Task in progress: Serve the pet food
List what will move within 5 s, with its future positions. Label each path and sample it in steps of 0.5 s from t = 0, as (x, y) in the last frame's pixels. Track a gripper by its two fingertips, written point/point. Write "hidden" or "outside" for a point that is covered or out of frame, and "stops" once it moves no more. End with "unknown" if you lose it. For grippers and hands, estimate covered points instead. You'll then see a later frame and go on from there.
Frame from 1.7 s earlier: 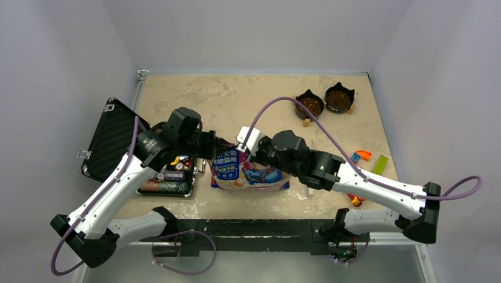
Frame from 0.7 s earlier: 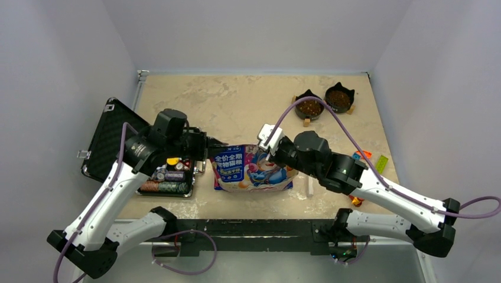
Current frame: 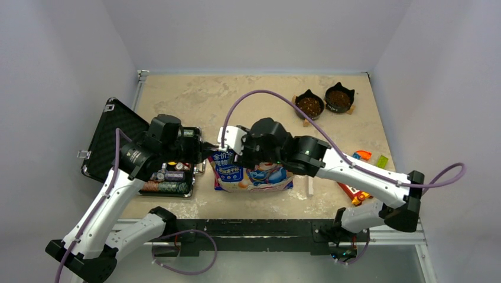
robot's left gripper: (218, 148)/(218, 148) (218, 146)/(218, 146) (220, 145)/(220, 145) (221, 145)/(221, 145) (221, 147)/(221, 145) (239, 155)/(242, 142) (244, 147)/(244, 147) (238, 151)/(238, 151) stops
robot's right gripper: (235, 158)/(238, 141) (228, 142)/(228, 142) (238, 141)/(238, 141) (248, 142)/(248, 142) (255, 142)/(255, 142) (262, 148)/(270, 132) (274, 161)/(283, 138) (264, 161)/(269, 137) (265, 141)/(265, 140) (271, 140)/(271, 140) (288, 140)/(288, 140)

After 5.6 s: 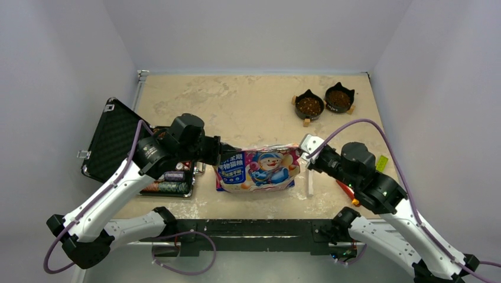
colourful pet food bag: (256, 168) (256, 168) (255, 167) (255, 167) (255, 167) (255, 163) (252, 143) (248, 116) (247, 104) (247, 100) (247, 100)
robot's left gripper: (237, 150)/(237, 150) (232, 150)/(233, 147) (241, 149)/(243, 140) (242, 147)/(242, 147) (242, 146)/(242, 146) (241, 144)/(241, 144) (237, 112)/(237, 112) (235, 83)/(235, 83) (234, 72)/(234, 72) (227, 68)/(227, 60) (213, 59)/(212, 47)
robot's right gripper: (302, 145)/(302, 145) (304, 153)/(317, 133) (266, 160)/(272, 133) (259, 148)/(265, 123) (252, 142)/(252, 142) (253, 140)/(253, 140) (251, 113)/(251, 113) (249, 82)/(249, 82) (248, 73)/(248, 73) (259, 54)/(271, 33) (271, 50)/(294, 29)

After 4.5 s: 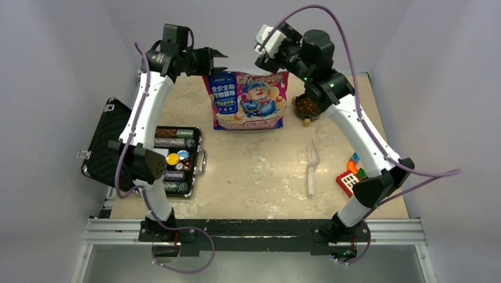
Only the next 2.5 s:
robot's left gripper: (226, 68)/(226, 59) (212, 59)/(211, 46) (166, 46)/(166, 24) (93, 115)/(112, 102) (133, 149)/(151, 136) (138, 152)/(154, 141)
robot's right gripper: (260, 53)/(273, 31) (272, 49)/(297, 29) (313, 52)/(347, 43) (364, 111)/(396, 111) (328, 146)/(351, 148) (330, 153)/(350, 154)

